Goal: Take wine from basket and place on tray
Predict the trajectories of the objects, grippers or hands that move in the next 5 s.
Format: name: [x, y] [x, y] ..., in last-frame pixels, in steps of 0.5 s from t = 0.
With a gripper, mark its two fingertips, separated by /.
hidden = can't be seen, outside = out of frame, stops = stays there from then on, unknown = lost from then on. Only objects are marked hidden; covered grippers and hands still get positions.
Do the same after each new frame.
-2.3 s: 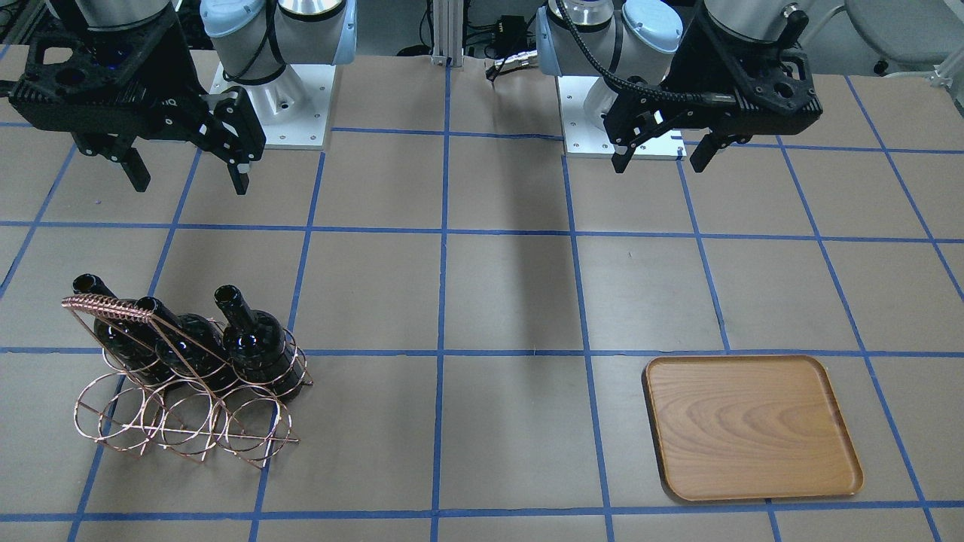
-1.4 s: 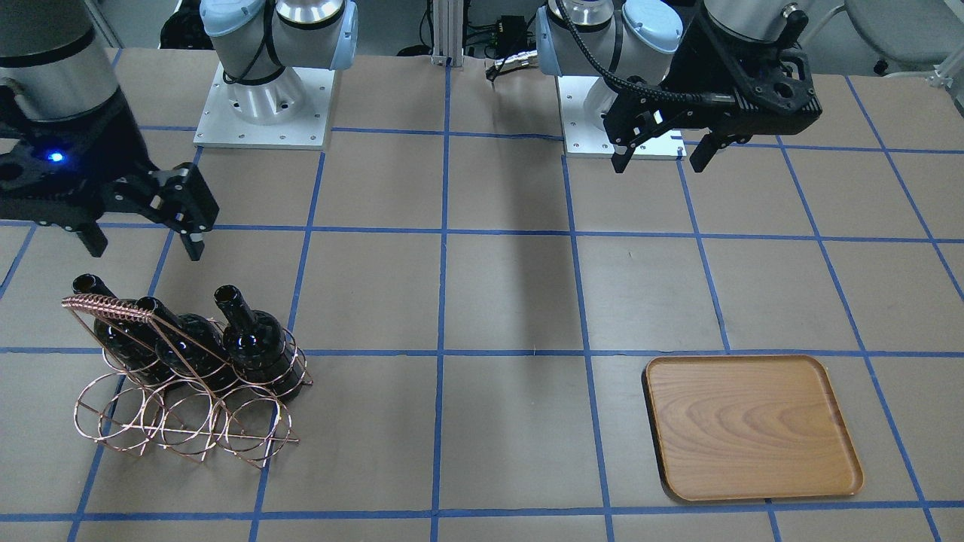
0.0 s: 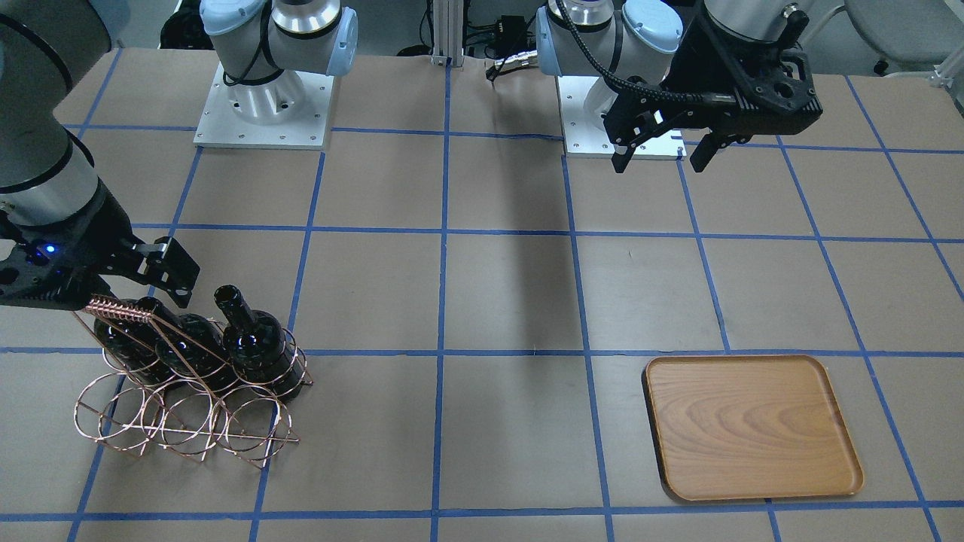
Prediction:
dark wine bottle: [187, 343] [187, 343] [187, 343] [187, 343] [180, 315] [168, 260] [179, 197] [315, 225] [390, 249] [420, 272] [449, 295]
robot's left gripper: [691, 167]/[620, 167] [691, 167]/[620, 167] [691, 167]/[620, 168] [691, 167]/[620, 167] [691, 167]/[620, 167] [691, 167]/[620, 167] [691, 167]/[620, 167] [691, 169]/[620, 169] [699, 171]/[628, 172] [721, 174]/[650, 175] [721, 172]/[651, 172]
robot's right gripper: [183, 302]/[108, 296] [183, 318]/[120, 313] [184, 322]/[125, 318] [173, 323]/[143, 321] [165, 309]/[136, 308] [139, 198]/[105, 197] [152, 131]/[118, 129] [295, 150]/[265, 147] [434, 221]/[407, 217] [468, 250]/[443, 246] [474, 257]/[444, 251]

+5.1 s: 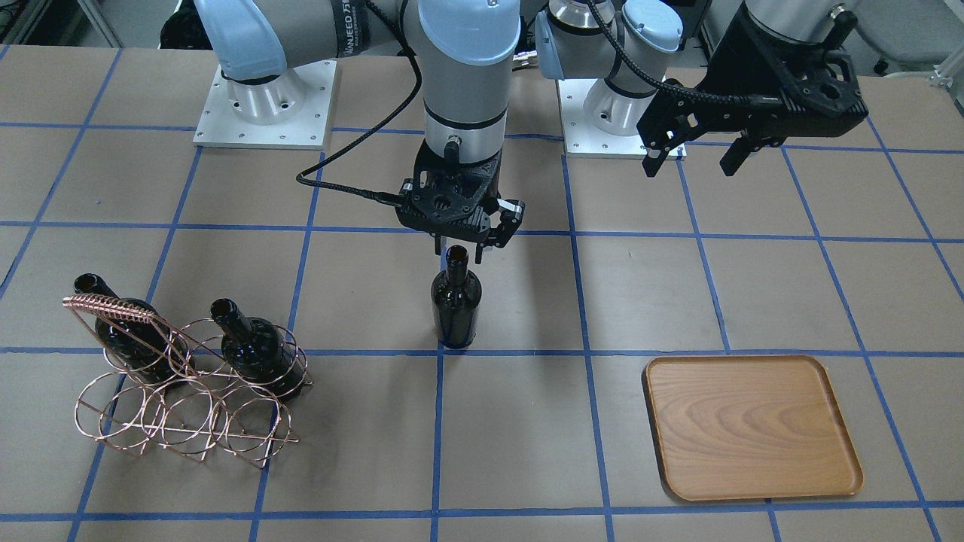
dark wine bottle: [458, 301] [458, 301] [458, 301] [458, 301] [458, 301] [458, 301] [459, 301] [460, 301] [513, 315] [604, 340] [685, 363]
robot's left gripper: [721, 171]/[650, 172] [721, 171]/[651, 172] [721, 171]/[650, 172] [712, 187]/[642, 190] [614, 218]/[543, 223] [509, 222]/[440, 227] [494, 255]/[433, 260] [487, 266]/[445, 269] [480, 266]/[458, 267] [567, 287]/[543, 287] [746, 337]/[721, 335]
robot's right gripper: [476, 257]/[441, 250] [486, 249]/[417, 236] [356, 211]/[271, 205] [260, 191]/[167, 188] [242, 197]/[152, 192] [243, 184]/[160, 178] [239, 185]/[157, 178] [236, 186]/[154, 179] [233, 189]/[149, 181] [226, 184]/[142, 175] [227, 181]/[142, 172]

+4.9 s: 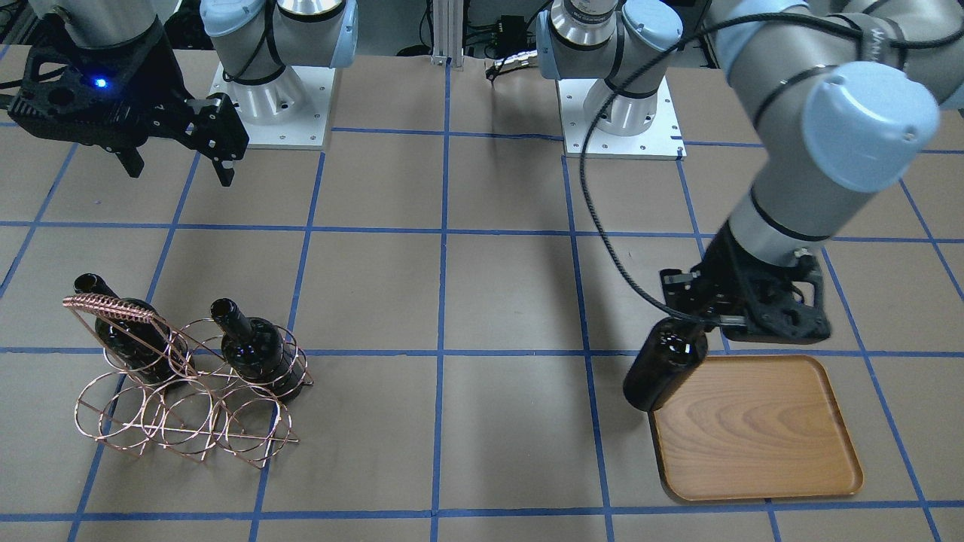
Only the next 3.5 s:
dark wine bottle: [669, 358] [725, 373] [781, 389] [796, 397] stops
robot's left gripper: [702, 324]/[677, 323] [812, 349]/[788, 348] [840, 357]/[816, 357] [850, 355]/[805, 355] [874, 331]/[803, 331] [855, 248]/[774, 244] [740, 203]/[660, 200] [694, 184]/[617, 180]

